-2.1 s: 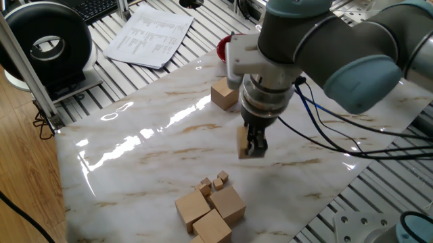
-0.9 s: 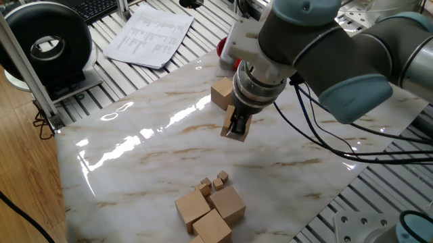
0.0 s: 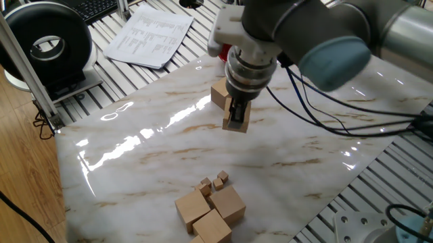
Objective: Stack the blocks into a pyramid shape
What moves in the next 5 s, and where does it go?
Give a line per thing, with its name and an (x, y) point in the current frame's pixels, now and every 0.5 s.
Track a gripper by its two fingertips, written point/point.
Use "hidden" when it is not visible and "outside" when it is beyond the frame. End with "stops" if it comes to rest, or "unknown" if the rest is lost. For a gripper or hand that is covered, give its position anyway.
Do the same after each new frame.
large wooden cube: (237, 115) (234, 113) (231, 110) (226, 106) (219, 99) (214, 84) (208, 78) (206, 73) (203, 73) (201, 74) (191, 76)
gripper: (234, 116)/(234, 116) (230, 113)/(230, 113) (227, 110)/(227, 110) (220, 105)/(220, 105) (217, 103)/(217, 103) (211, 84)/(211, 84) (204, 76)/(204, 76) (202, 74)/(202, 73) (202, 72)/(202, 72) (198, 74)/(198, 74) (187, 76)/(187, 75)

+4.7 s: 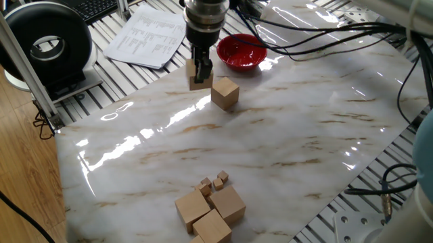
large wooden cube: (200, 74) (190, 76) (197, 77) (200, 78) (203, 80) (205, 83) (207, 85) (208, 87) (207, 88) (208, 90) (210, 91)
gripper: (194, 75)/(194, 74) (187, 77)/(187, 77) (195, 78)/(195, 78) (200, 79)/(199, 79) (203, 82)/(203, 81) (205, 84)/(205, 84) (205, 86)/(204, 86) (205, 88)/(205, 88) (204, 89)/(204, 89) (205, 91)/(205, 90) (208, 92)/(207, 92)

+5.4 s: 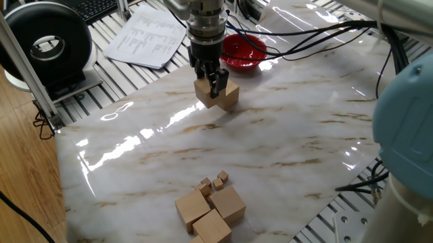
large wooden cube: (210, 91) (206, 92) (206, 92) (206, 92) (208, 93) (208, 94) (208, 96) (209, 97) (209, 99) stops
gripper: (207, 92)/(207, 92) (204, 93)/(204, 93) (203, 92)/(203, 92) (203, 93)/(203, 93) (205, 93)/(205, 93) (206, 95)/(205, 94) (204, 97)/(204, 97) (205, 98)/(204, 98) (205, 99)/(205, 99) (207, 101)/(207, 101) (208, 104)/(208, 103)

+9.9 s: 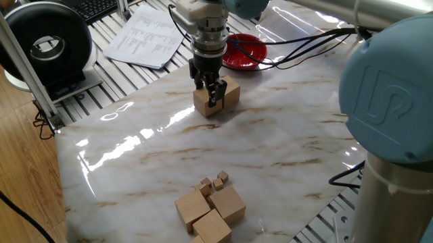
gripper: (205, 102)/(204, 101) (205, 103)/(201, 99) (207, 105)/(200, 98) (210, 105)/(201, 97) (212, 106)/(201, 96) (214, 108)/(200, 95) (215, 107)/(197, 92) (217, 106)/(197, 90) (216, 106)/(197, 91) (214, 107)/(195, 91) (206, 110)/(188, 93)

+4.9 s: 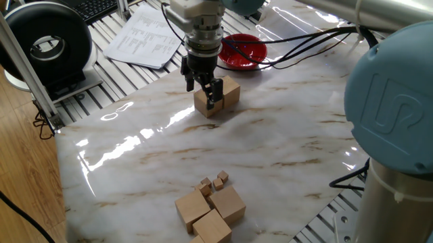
gripper: (208, 109)/(190, 92) (198, 110)/(189, 101) (197, 110)/(189, 100) (200, 110)/(191, 100) (201, 110)/(193, 100) (196, 114)/(188, 103) (194, 117)/(189, 106) (208, 120)/(203, 107) (209, 123)/(205, 109) (208, 119)/(203, 104) (214, 114)/(206, 100)

